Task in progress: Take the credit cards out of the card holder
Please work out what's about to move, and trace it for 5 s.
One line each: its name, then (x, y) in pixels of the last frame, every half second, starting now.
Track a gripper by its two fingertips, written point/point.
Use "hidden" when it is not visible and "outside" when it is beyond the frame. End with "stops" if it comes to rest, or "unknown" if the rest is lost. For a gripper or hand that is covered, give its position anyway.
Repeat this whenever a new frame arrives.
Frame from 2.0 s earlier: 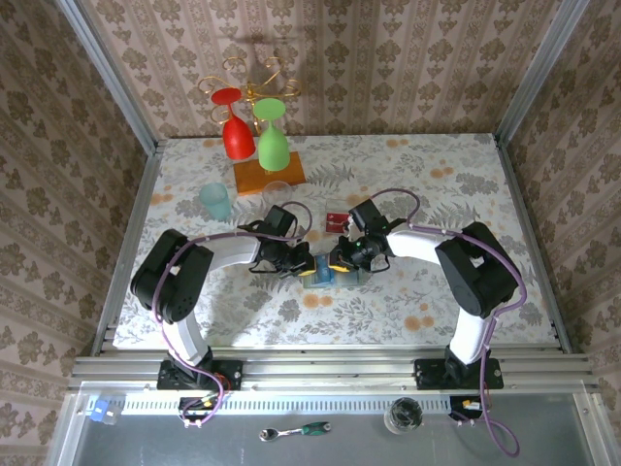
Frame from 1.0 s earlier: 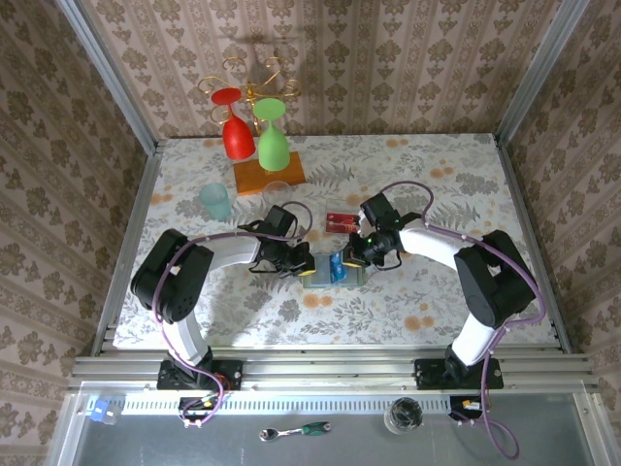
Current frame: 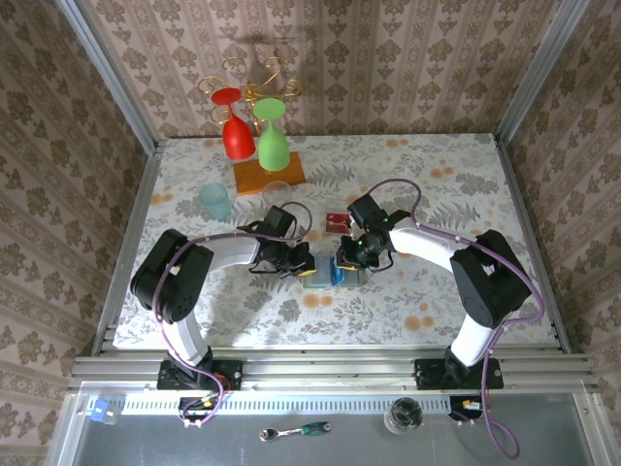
blue credit card: (338, 270) (338, 270) (341, 259) (344, 247) (346, 236) (346, 225) (346, 215) (345, 206) stops
robot's left gripper: (314, 270)/(314, 270) (314, 269)/(314, 269) (314, 269)/(314, 269) (309, 264)/(309, 264) (300, 258)/(300, 258) stops
robot's right gripper: (339, 265)/(342, 266) (341, 267)/(342, 267) (345, 257)/(345, 257) (347, 248)/(347, 248) (351, 229)/(351, 229) (351, 195)/(351, 195) (349, 200)/(350, 198) (348, 191)/(350, 187) (346, 192)/(349, 185) (345, 196)/(349, 190) (343, 189)/(348, 183)

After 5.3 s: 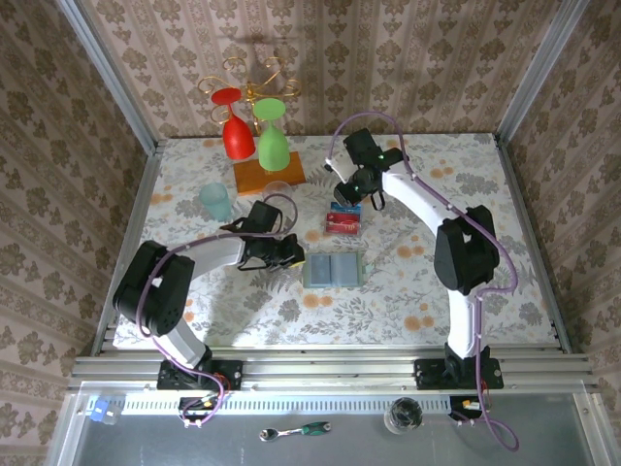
robot's right gripper: (340, 198)/(345, 194) (331, 218)/(335, 217) (327, 237)/(330, 237) (319, 254)/(323, 254) (317, 260)/(324, 262) (317, 267)/(324, 269) (316, 269)/(324, 271) (321, 269)/(329, 271) (326, 268)/(334, 270) (328, 269)/(332, 271) (331, 270)/(333, 271)

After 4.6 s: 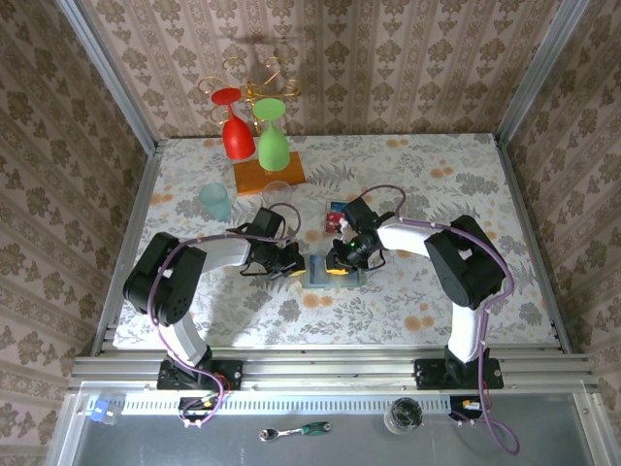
robot's left gripper: (304, 270)/(304, 269) (310, 261)/(313, 260) (313, 266)/(320, 263) (316, 266)/(322, 263) (319, 267)/(325, 264) (322, 266)/(329, 263) (317, 269)/(325, 265) (314, 269)/(324, 264) (316, 268)/(326, 264) (321, 269)/(328, 266) (322, 267)/(329, 264)

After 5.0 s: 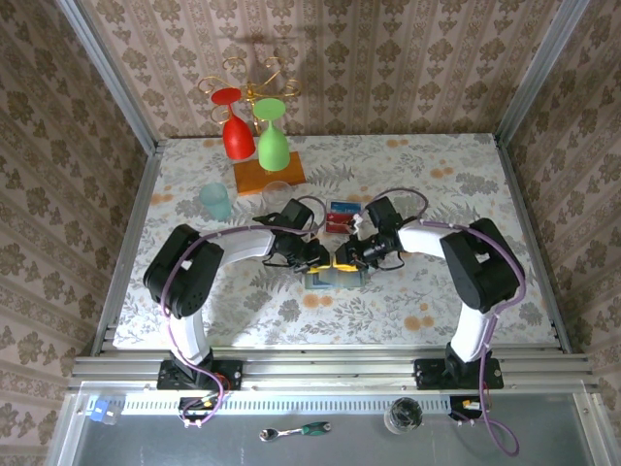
pale green card holder: (336, 272) (336, 271) (334, 272) (328, 274) (322, 276) (319, 278) (322, 278) stops
blue credit card: (323, 271) (323, 271) (321, 272) (315, 274) (310, 276) stops
robot's left gripper: (322, 268)/(328, 266) (332, 263)/(341, 259) (342, 265)/(352, 261) (341, 267)/(351, 262) (329, 271)/(339, 267) (321, 261)/(331, 257) (304, 270)/(312, 266) (303, 271)/(307, 269) (302, 272)/(303, 271) stops
robot's right gripper: (334, 264)/(338, 266) (354, 254)/(360, 256) (369, 256)/(379, 258) (365, 262)/(370, 263) (356, 268)/(358, 269) (361, 274)/(361, 274) (361, 266)/(361, 266) (362, 268)/(362, 269) (358, 260)/(364, 261) (330, 260)/(336, 261) (316, 269)/(322, 270)

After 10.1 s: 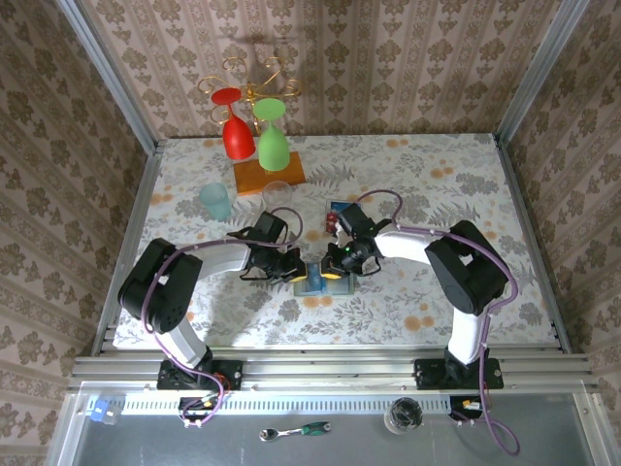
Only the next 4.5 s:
blue credit card: (316, 277) (328, 276) (330, 274) (329, 275) (328, 276) (327, 277) (329, 275) (337, 263) (348, 244) (351, 213)
robot's right gripper: (323, 273)/(325, 274) (335, 269)/(335, 270) (336, 267)/(336, 267) (333, 269)/(334, 269) (330, 269)/(333, 269) (328, 271)/(331, 271) (332, 270)/(332, 270) (339, 261)/(339, 261) (353, 247)/(353, 247) (358, 208)/(358, 208)

